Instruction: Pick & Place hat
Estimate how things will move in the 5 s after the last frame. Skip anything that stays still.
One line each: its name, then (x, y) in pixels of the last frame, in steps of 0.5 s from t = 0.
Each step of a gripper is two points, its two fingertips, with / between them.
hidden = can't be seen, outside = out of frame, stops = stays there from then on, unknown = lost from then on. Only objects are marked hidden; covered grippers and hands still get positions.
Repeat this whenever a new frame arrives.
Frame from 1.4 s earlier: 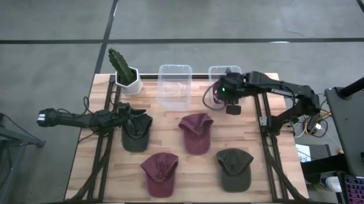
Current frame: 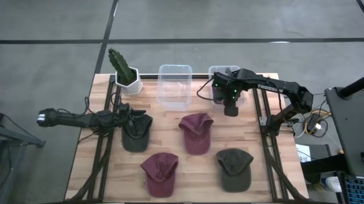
maroon cap: (196, 133) (196, 133) (196, 133) (196, 133) (196, 133) (196, 133) (196, 133) (196, 133) (195, 133) (193, 130) (187, 124)
robot's right gripper: (226, 106)/(225, 104) (224, 105)/(224, 102) (225, 105)/(225, 99) (224, 114)/(224, 107) (220, 135)/(217, 127) (217, 140)/(212, 134) (213, 141)/(207, 136) (213, 141)/(207, 137) (208, 141)/(202, 137) (202, 134)/(202, 134) (198, 127)/(198, 126)

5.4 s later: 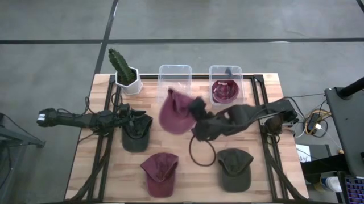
maroon cap: (179, 112) (197, 76) (211, 81) (219, 81) (224, 80) (228, 79) (228, 81) stops
robot's right gripper: (194, 115)/(194, 115) (214, 84)/(214, 84) (225, 86)/(225, 86) (227, 86)/(227, 86) (238, 86)/(238, 86) (240, 80)/(240, 80) (238, 81)/(238, 81) (238, 82)/(237, 82) (237, 82)/(237, 82) (239, 82)/(237, 81) (242, 80)/(239, 77)

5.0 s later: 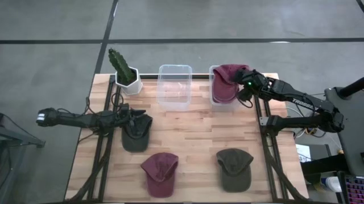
maroon cap: (228, 82) (228, 82) (228, 82) (228, 82) (228, 82) (228, 82) (228, 82) (226, 84) (224, 87) (223, 90) (223, 92)
robot's right gripper: (242, 80)/(239, 77) (242, 73)/(240, 69) (237, 55)/(239, 52) (222, 61)/(223, 60) (218, 66)/(219, 64) (224, 74)/(225, 73) (240, 72)/(241, 71) (236, 73)/(237, 73) (232, 79)/(233, 78) (229, 81)/(230, 80) (230, 86)/(231, 85)

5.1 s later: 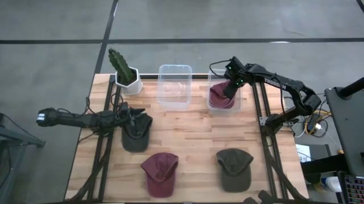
robot's left gripper: (146, 111)/(148, 114) (146, 110)/(148, 114) (146, 110)/(148, 114) (145, 108)/(146, 113) (151, 118)/(151, 124) (141, 151)/(143, 155) (135, 166)/(139, 169) (143, 168)/(147, 171) (143, 169)/(148, 171) (144, 170)/(150, 173) (143, 171)/(151, 175)
robot's right gripper: (230, 86)/(231, 85) (229, 77)/(230, 76) (220, 91)/(220, 90) (217, 115)/(217, 114) (225, 113)/(225, 112) (232, 109)/(233, 108) stops

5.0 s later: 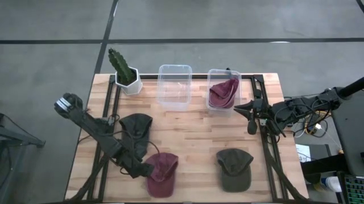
maroon cap: (160, 174) (160, 174) (160, 174) (162, 174) (165, 175) (173, 158) (183, 121) (188, 100) (190, 94) (193, 88) (193, 87)
robot's left gripper: (143, 171)/(151, 175) (144, 170)/(153, 173) (144, 172)/(153, 174) (147, 174)/(156, 176) (154, 176)/(158, 177) (166, 167)/(166, 167) (176, 122)/(177, 122) (180, 97)/(181, 97) (184, 92)/(185, 92) stops
robot's right gripper: (234, 109)/(234, 108) (234, 109)/(234, 108) (234, 109)/(234, 108) (234, 109)/(234, 108) (234, 109)/(234, 108) (234, 111)/(234, 109) (233, 113)/(233, 111) (228, 107)/(229, 97) (216, 98)/(220, 87) (213, 94)/(216, 84) (197, 95)/(201, 84)

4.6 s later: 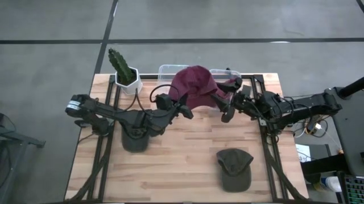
maroon cap: (193, 87) (193, 87) (192, 88) (193, 88) (196, 89) (202, 87) (211, 88) (219, 89) (222, 85) (221, 78) (220, 71)
robot's left gripper: (185, 92)/(185, 92) (185, 93)/(186, 93) (182, 91)/(183, 91) (184, 90)/(185, 91) (186, 92)/(187, 93) (187, 93)/(191, 95) (187, 100)/(193, 106) (187, 101)/(193, 108) (185, 90)/(191, 97) (184, 81)/(191, 87) (183, 78)/(190, 83)
robot's right gripper: (211, 94)/(214, 84) (194, 93)/(200, 82) (199, 92)/(205, 83) (198, 94)/(203, 86) (204, 89)/(205, 88) (208, 88)/(208, 88) (222, 83)/(222, 83) (224, 83)/(223, 82) (227, 80)/(227, 79) (224, 70)/(224, 69) (224, 67)/(224, 67)

